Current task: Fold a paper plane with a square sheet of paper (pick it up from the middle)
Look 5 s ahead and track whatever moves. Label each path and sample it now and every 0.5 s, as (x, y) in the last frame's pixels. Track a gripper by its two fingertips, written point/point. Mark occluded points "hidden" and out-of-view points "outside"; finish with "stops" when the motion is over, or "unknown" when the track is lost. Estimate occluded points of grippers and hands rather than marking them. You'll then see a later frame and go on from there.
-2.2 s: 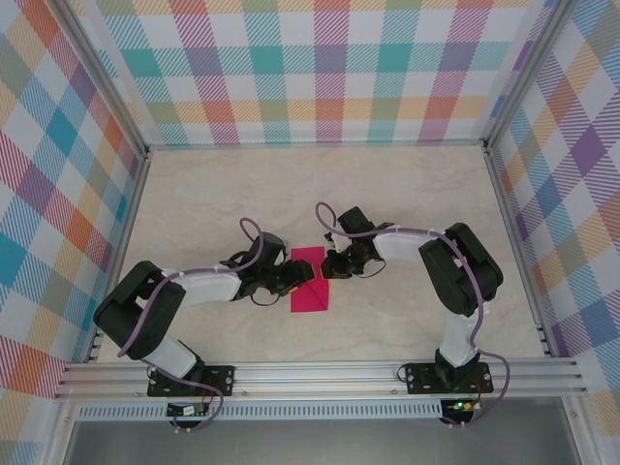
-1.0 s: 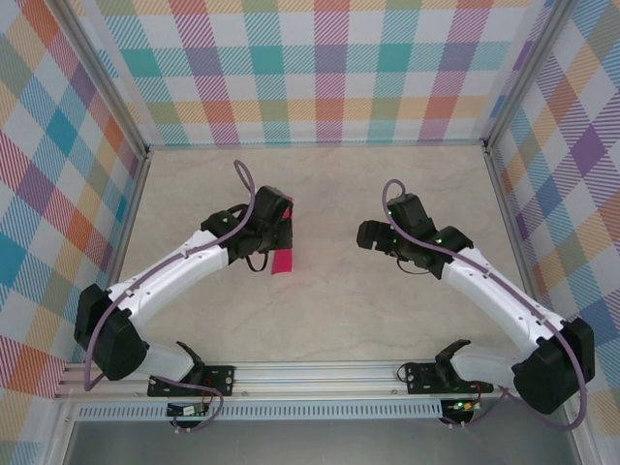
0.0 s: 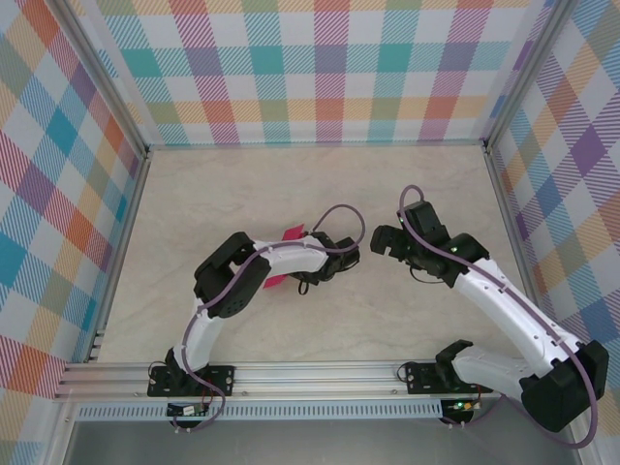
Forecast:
folded pink paper: (284, 256) (289, 259) (289, 259) (289, 261) (296, 268) (307, 276) (311, 279) stops
robot's left gripper: (288, 265)/(294, 267) (296, 255)/(326, 259) (216, 261)/(250, 245) (191, 274)/(222, 251) (198, 276)/(229, 254) (213, 276)/(241, 257) (284, 272)/(294, 268) (302, 272)/(307, 270) (298, 274)/(301, 273) stops
robot's right gripper: (380, 240)/(415, 251) (372, 241)/(406, 252) (287, 250)/(312, 253) (249, 266)/(269, 266) (257, 278)/(277, 274) (294, 307)/(310, 295) (323, 280)/(342, 282) (326, 286)/(345, 290) (321, 287)/(340, 290) (323, 291)/(341, 295) (323, 297)/(342, 300)

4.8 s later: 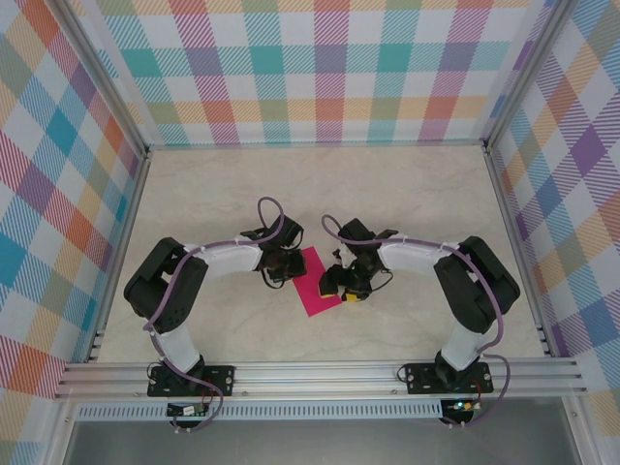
robot's right gripper: (323, 296)/(342, 299) (322, 300)/(337, 303) (320, 295)/(333, 300) (322, 290)/(334, 295) (333, 298)/(333, 299) (315, 286)/(315, 286) (310, 289)/(311, 289) (308, 290)/(308, 290) stops

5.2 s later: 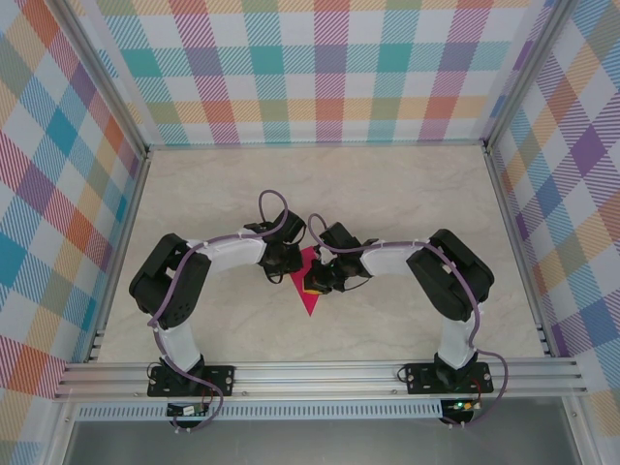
robot's left gripper: (290, 269)/(293, 268) (290, 269)/(293, 268) (271, 267)/(274, 266) (262, 272)/(266, 270) (274, 276)/(278, 275) (296, 280)/(296, 280) (298, 283)/(298, 283) stops

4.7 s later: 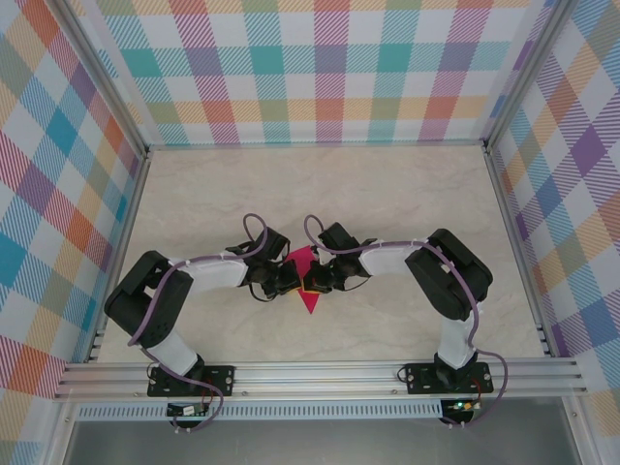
robot's left gripper: (298, 287)/(298, 287) (299, 283)/(299, 283) (298, 286)/(298, 286) (298, 286)/(298, 286) (297, 286)/(297, 286) (305, 276)/(305, 276) (307, 288)/(307, 288) stops
robot's right gripper: (305, 290)/(305, 290) (305, 290)/(305, 290) (305, 290)/(305, 290) (310, 284)/(310, 284) (317, 288)/(317, 288) (317, 289)/(317, 289) (317, 289)/(317, 289) (314, 295)/(314, 295) (310, 306)/(310, 306) stops

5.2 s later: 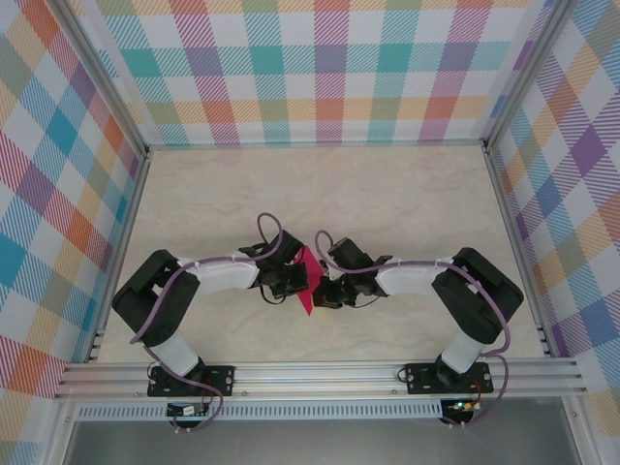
robot's left gripper: (304, 288)/(304, 288) (303, 289)/(303, 289) (303, 289)/(303, 289) (301, 290)/(301, 290) (301, 290)/(301, 290) (301, 290)/(301, 290) (301, 290)/(301, 290) (300, 289)/(300, 289) (289, 288)/(289, 288) (265, 273)/(280, 271) (264, 285)/(281, 279)
robot's right gripper: (314, 304)/(314, 304) (317, 284)/(317, 284) (317, 275)/(317, 275) (317, 265)/(317, 265) (313, 277)/(313, 277) (317, 274)/(317, 274) (320, 267)/(320, 267) (314, 286)/(314, 286) (310, 246)/(310, 246) (293, 257)/(296, 258) (328, 259)/(331, 261)

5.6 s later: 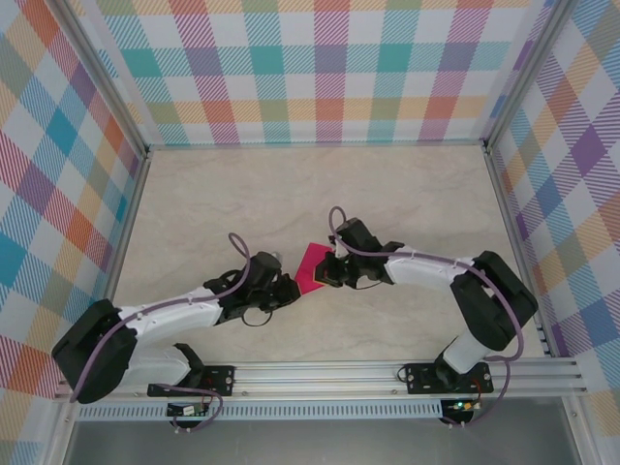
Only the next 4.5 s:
robot's left gripper: (297, 293)/(298, 293) (301, 290)/(301, 290) (298, 292)/(298, 292) (299, 292)/(299, 292) (295, 293)/(295, 293) (282, 299)/(282, 299) (275, 300)/(275, 300) (262, 309)/(262, 309) (285, 295)/(285, 295) (281, 297)/(281, 297)
robot's right gripper: (316, 278)/(316, 278) (308, 285)/(308, 285) stops

